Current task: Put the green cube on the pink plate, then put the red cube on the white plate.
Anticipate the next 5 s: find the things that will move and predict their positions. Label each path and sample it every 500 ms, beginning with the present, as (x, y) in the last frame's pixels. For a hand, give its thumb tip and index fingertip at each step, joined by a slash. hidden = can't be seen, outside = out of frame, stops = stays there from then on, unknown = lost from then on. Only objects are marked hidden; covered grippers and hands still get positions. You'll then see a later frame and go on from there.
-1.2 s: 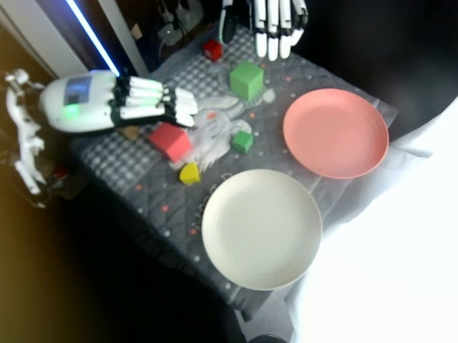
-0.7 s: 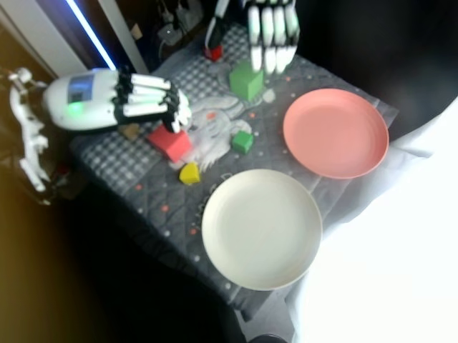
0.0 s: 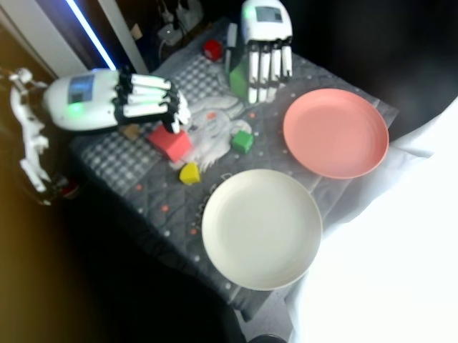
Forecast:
large green cube: (246, 80) (271, 65) (296, 53) (324, 76) (339, 101) (323, 121) (316, 129) stops
large red cube: (170, 141) (170, 141) (170, 141) (170, 141) (170, 141) (170, 141) (170, 141) (170, 141) (170, 142) (180, 144) (192, 147)
left robot hand: (153, 101)/(185, 103) (155, 103)/(186, 104) (156, 103)/(188, 104) (157, 102)/(188, 101) (159, 103)/(190, 101) (159, 102)/(191, 101) (160, 103)/(193, 101) (161, 115)/(196, 115) (162, 128)/(194, 127) (171, 131)/(204, 129) (182, 132)/(217, 129)
right robot hand: (228, 77)/(253, 101) (252, 58)/(282, 82) (276, 45)/(312, 67) (302, 81)/(341, 96) (316, 102)/(353, 121) (306, 105)/(373, 128) (292, 87)/(377, 109) (279, 40)/(371, 40) (272, 26)/(364, 14) (267, 23)/(354, 8) (262, 20)/(345, 3)

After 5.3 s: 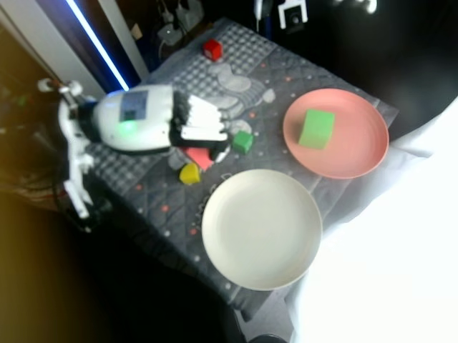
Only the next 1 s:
large red cube: (199, 149) (228, 183) (248, 209)
left robot hand: (188, 133)/(225, 129) (220, 164)/(257, 161) (245, 191)/(285, 189)
right robot hand: (258, 19)/(339, 1) (248, 11)/(328, 0) (245, 10)/(327, 0)

